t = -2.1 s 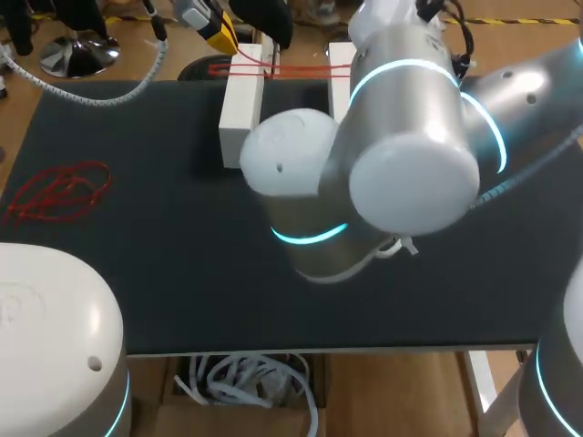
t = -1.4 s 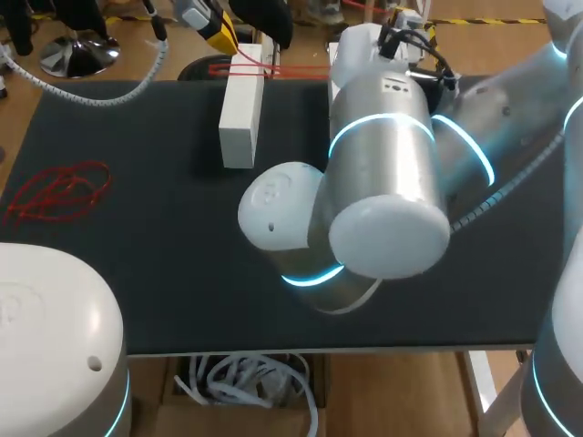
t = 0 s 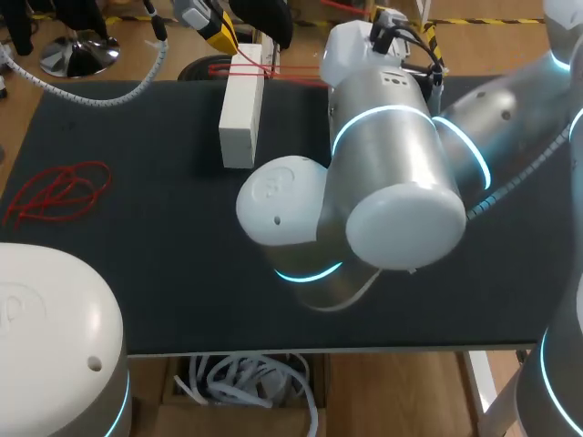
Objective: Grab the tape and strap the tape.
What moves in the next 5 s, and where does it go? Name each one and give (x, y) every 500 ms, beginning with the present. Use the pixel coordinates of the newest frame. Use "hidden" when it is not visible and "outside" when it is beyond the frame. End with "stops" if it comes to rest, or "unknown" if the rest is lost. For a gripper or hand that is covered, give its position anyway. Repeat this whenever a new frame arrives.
red cord piece: (308, 44) (311, 48) (313, 50) (314, 51) (309, 48) (304, 46) (298, 48) (294, 51) (291, 53) (289, 54) (287, 56)
robot's right gripper: (379, 18) (382, 25) (381, 31) (381, 36) (377, 25) (368, 17) (346, 17) (335, 29) (321, 29) (312, 29) (305, 33)

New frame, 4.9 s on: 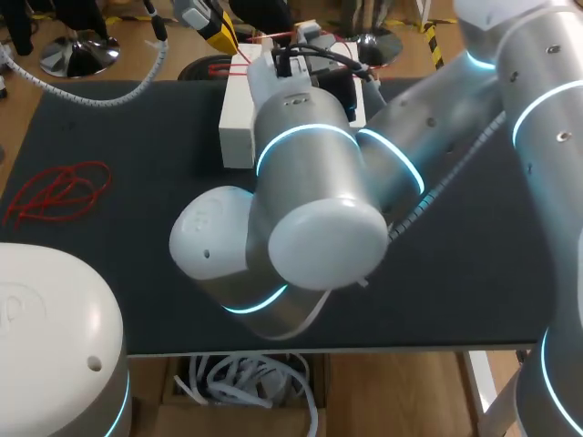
red cord piece: (287, 56) (285, 57) (284, 57) (282, 58) (280, 58) (277, 58) (275, 59) (275, 55) stops
robot's right gripper: (308, 33) (297, 36) (295, 37) (288, 38) (280, 39) (268, 39) (258, 41) (259, 40) (269, 36) (305, 18) (356, 1)

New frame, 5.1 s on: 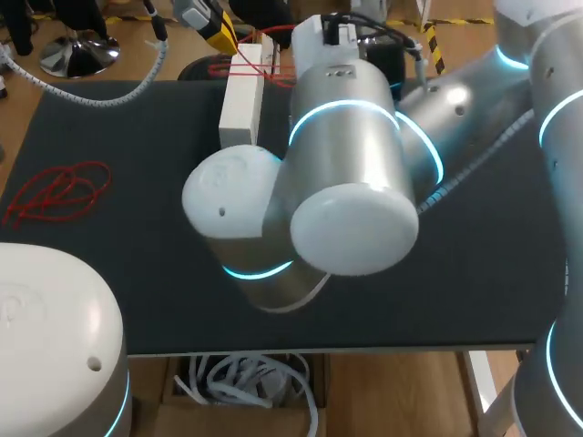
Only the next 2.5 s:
red cord piece: (275, 51) (275, 52) (253, 70) (196, 114) (139, 139) (93, 155)
robot's left gripper: (231, 43) (231, 43) (217, 55) (158, 99) (93, 140) (43, 135)

